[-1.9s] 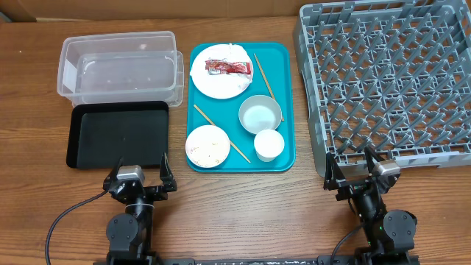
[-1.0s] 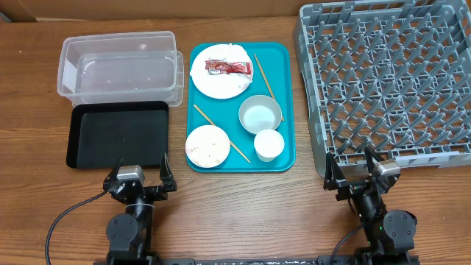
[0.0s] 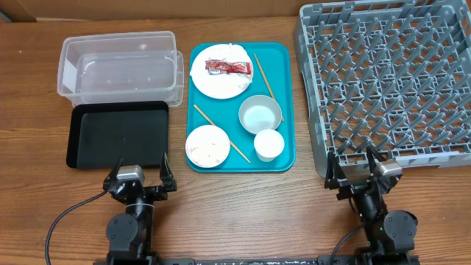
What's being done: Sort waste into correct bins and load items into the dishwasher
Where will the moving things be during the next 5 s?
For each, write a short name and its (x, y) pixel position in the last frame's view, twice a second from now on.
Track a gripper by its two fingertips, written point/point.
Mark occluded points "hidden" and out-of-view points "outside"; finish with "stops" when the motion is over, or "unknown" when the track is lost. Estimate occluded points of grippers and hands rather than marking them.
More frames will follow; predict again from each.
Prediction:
red wrapper: (228, 68) (228, 68) (228, 68) (228, 68) (228, 68) (228, 68) (228, 68) (230, 67) (218, 65) (152, 43) (144, 62)
crumpled white napkin: (220, 69) (220, 69) (220, 69) (220, 69) (220, 69) (220, 69) (220, 69) (221, 70) (211, 72) (147, 59) (144, 67)
robot's left gripper: (124, 158)/(163, 154) (122, 154)/(163, 152) (114, 122)/(160, 123) (143, 56)/(187, 60) (180, 36)/(214, 49) (220, 50)/(242, 75) (219, 51)/(239, 75) (224, 70)/(233, 79) (221, 75)/(221, 75) (150, 38)/(151, 38) (128, 65)/(132, 58)
robot's right gripper: (331, 153)/(367, 147) (339, 149)/(378, 143) (353, 133)/(398, 127) (348, 103)/(393, 96) (333, 99)/(374, 92) (333, 107)/(373, 100) (333, 108)/(373, 101) (330, 107)/(369, 102) (328, 106)/(367, 101) (328, 105)/(367, 100) (326, 106)/(364, 101)

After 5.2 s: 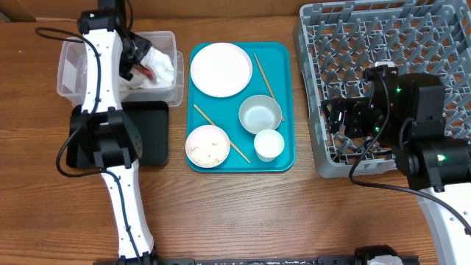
small pink bowl: (208, 146) (208, 146) (208, 146) (208, 146) (207, 143) (206, 139) (199, 133) (190, 123) (143, 112) (136, 123) (129, 125)
rice: (208, 151) (208, 151) (208, 151) (208, 151) (207, 148) (205, 144) (198, 138) (188, 127) (139, 118) hidden hidden
robot's left gripper: (133, 76)/(146, 54) (123, 32)/(154, 12) (141, 48)/(180, 43) (205, 100)/(237, 104) (221, 136)/(237, 138) (225, 148)/(228, 148) (222, 148)/(222, 148) (214, 128)/(214, 128) (158, 101)/(158, 101) (149, 120)/(149, 120) (123, 118)/(123, 118)

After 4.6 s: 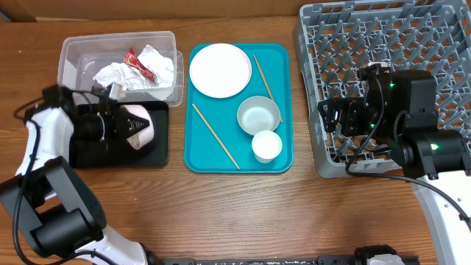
small pink bowl: (137, 126) (128, 124) (118, 123) (109, 121) (157, 94) (199, 134) (204, 147) stops
white cup: (266, 146) (266, 146) (266, 146) (266, 146) (266, 146) (266, 146) (266, 146) (266, 147) (265, 148) (260, 135) (257, 99)
robot's left gripper: (148, 123)/(148, 123) (116, 115)/(116, 115) (102, 113)/(102, 113) (106, 111)/(106, 111) (173, 88)/(173, 88) (226, 145)/(226, 145) (212, 152)/(227, 158) (237, 123)/(256, 137) (250, 141)/(258, 148) (256, 122)/(256, 122) (247, 93)/(247, 93)
robot's right gripper: (321, 109)/(358, 105) (321, 110)/(358, 107) (321, 112)/(358, 108) (321, 112)/(358, 109) (321, 115)/(358, 111) (321, 115)/(358, 111) (321, 114)/(358, 111) (321, 114)/(358, 111) (321, 114)/(358, 111) (311, 111)/(344, 107) (280, 93)/(292, 87)

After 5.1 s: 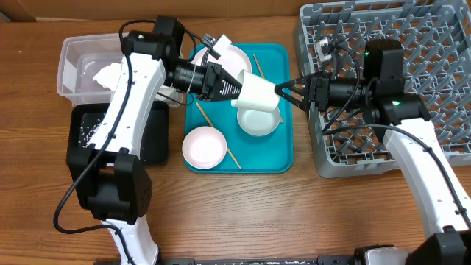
white cup: (256, 92) (258, 85) (257, 83) (272, 78) (316, 92) (346, 127) (346, 136) stops
grey bowl: (258, 116) (258, 116) (258, 116) (258, 116) (258, 116) (258, 116) (258, 116) (258, 116) (258, 116) (258, 116) (262, 101)
robot's left gripper: (249, 92)/(249, 92) (252, 85)/(252, 85) (252, 85)/(252, 85) (250, 87)/(253, 84) (219, 84)/(231, 83) (213, 91)/(231, 94) (210, 92)/(230, 96) (199, 69)/(222, 76) (130, 47)/(173, 44) (112, 49)/(155, 42) (112, 49)/(155, 42)
robot's right gripper: (278, 91)/(286, 85) (261, 102)/(264, 92) (266, 95)/(268, 84) (271, 91)/(273, 84) (325, 100)/(339, 107) (346, 132)/(369, 137) (334, 140)/(369, 146) (335, 103)/(369, 110) (277, 107)/(298, 111) (274, 126)/(283, 128) (277, 125)/(277, 125)

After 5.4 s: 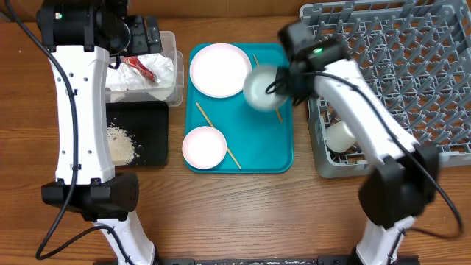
small pink bowl: (205, 147) (205, 147) (205, 147) (205, 147) (205, 147) (205, 147) (205, 147) (205, 147) (212, 140) (221, 131) (230, 121)
grey bowl: (266, 88) (301, 56) (336, 25) (344, 19) (333, 31) (322, 48) stops
wooden chopstick: (219, 135) (219, 135) (219, 135) (219, 135) (219, 135) (219, 135) (219, 135) (219, 135) (222, 133) (225, 129) (229, 126)
robot's right gripper: (294, 85)/(294, 85) (384, 5)/(384, 6) (367, 8)/(367, 8) (353, 25)/(353, 25) (333, 36)/(345, 30) (286, 51)/(315, 37) (223, 100)/(246, 93) (217, 143)/(230, 142) (223, 141)/(232, 141) (226, 143)/(230, 143) (255, 119)/(255, 119)

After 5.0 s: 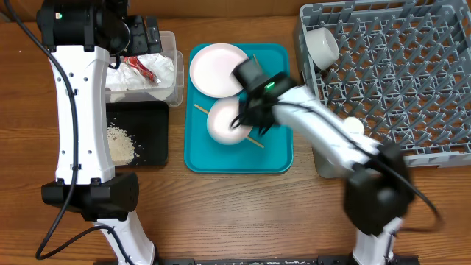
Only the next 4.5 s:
small pink bowl: (230, 121) (304, 72) (380, 50) (364, 62) (352, 71) (344, 78) (336, 85) (333, 88) stops
pale pink plate: (221, 70) (221, 70) (221, 70) (221, 70) (221, 70) (221, 70) (221, 70) (222, 72) (225, 75) (227, 79)
wooden chopstick: (229, 126) (234, 118) (237, 112) stops
robot's right gripper: (255, 119)/(255, 119) (422, 37)/(422, 37) (388, 58)/(388, 58) (366, 70)/(367, 70) (363, 77)/(363, 77) (312, 93)/(335, 88) (257, 61)/(292, 59) (234, 76)/(252, 83) (236, 90)/(249, 97) (245, 98)/(253, 103)

